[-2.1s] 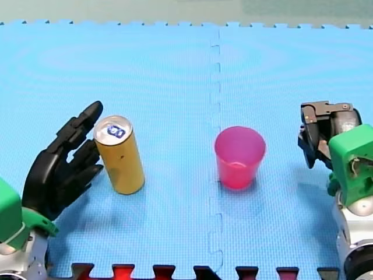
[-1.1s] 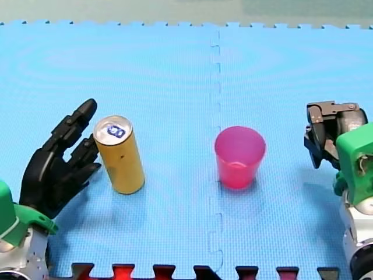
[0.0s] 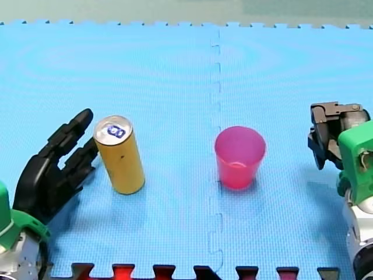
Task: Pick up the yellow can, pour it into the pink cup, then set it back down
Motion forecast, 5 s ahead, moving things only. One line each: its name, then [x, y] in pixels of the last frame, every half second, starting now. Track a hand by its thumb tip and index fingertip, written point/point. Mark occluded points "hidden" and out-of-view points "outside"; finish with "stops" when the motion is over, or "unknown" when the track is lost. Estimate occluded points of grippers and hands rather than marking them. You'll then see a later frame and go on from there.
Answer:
yellow can: [119, 155] [119, 155] [119, 155] [119, 155] [119, 155] [119, 155] [120, 153] [121, 150] [111, 140] [111, 137] [124, 118]
left hand: [94, 168]/[90, 110] [109, 175]/[103, 113] [114, 178]/[108, 113] [113, 176]/[107, 112] [114, 170]/[107, 109] [128, 162]/[116, 104] [135, 162]/[127, 108] [137, 157]/[129, 113] [129, 143]/[112, 113] [129, 140]/[110, 109] [146, 132]/[125, 92]

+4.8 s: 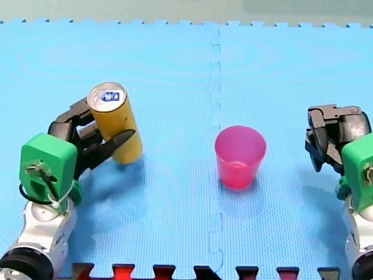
yellow can: [115, 123] [135, 114] [157, 102] [178, 81] [191, 65] [188, 65] [188, 66] [197, 69] [198, 70] [194, 70] [194, 70]
left hand: [135, 131]/[113, 97] [158, 135]/[138, 85] [177, 125]/[167, 67] [192, 107]/[192, 45] [199, 92]/[210, 29] [193, 91]/[213, 33] [190, 92]/[215, 37] [198, 94]/[225, 41] [197, 95]/[227, 43] [193, 95]/[225, 44] [192, 95]/[224, 45]
right hand: [318, 171]/[328, 149] [312, 173]/[322, 151] [310, 173]/[320, 150] [308, 173]/[318, 150] [306, 172]/[316, 150] [305, 172]/[314, 150] [304, 173]/[312, 151] stops

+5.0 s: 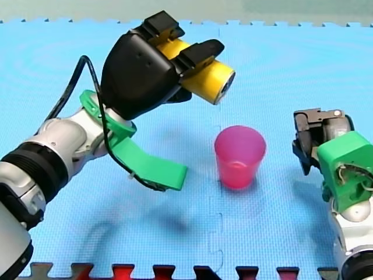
yellow can: [194, 70] [190, 69] [182, 67] [174, 65] [177, 94] [167, 117] [101, 129] [89, 132] [101, 137] [111, 138] [119, 144]
left hand: [192, 95]/[224, 45] [192, 95]/[216, 42] [192, 93]/[201, 35] [192, 92]/[185, 27] [194, 114]/[178, 61] [182, 129]/[160, 90] [112, 132]/[79, 110] [101, 135]/[67, 113] [114, 142]/[81, 116] [125, 144]/[92, 116] [136, 151]/[105, 122]
right hand: [306, 175]/[313, 153] [306, 175]/[314, 153] [305, 174]/[314, 152] [304, 174]/[314, 152] [303, 175]/[313, 152] [302, 175]/[312, 153] [313, 176]/[323, 153] [319, 175]/[328, 152] [320, 175]/[329, 152] stops

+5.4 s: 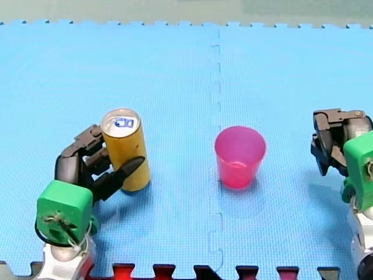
yellow can: [126, 149] [131, 157] [128, 161] [123, 162] [123, 160] stops
left hand: [145, 157]/[115, 126] [151, 169]/[128, 130] [149, 172]/[123, 135] [141, 170]/[111, 138] [148, 188]/[105, 139] [154, 199]/[102, 140] [149, 193]/[98, 130] [136, 187]/[91, 121] [123, 189]/[81, 124] [110, 190]/[70, 127] [105, 187]/[72, 127]

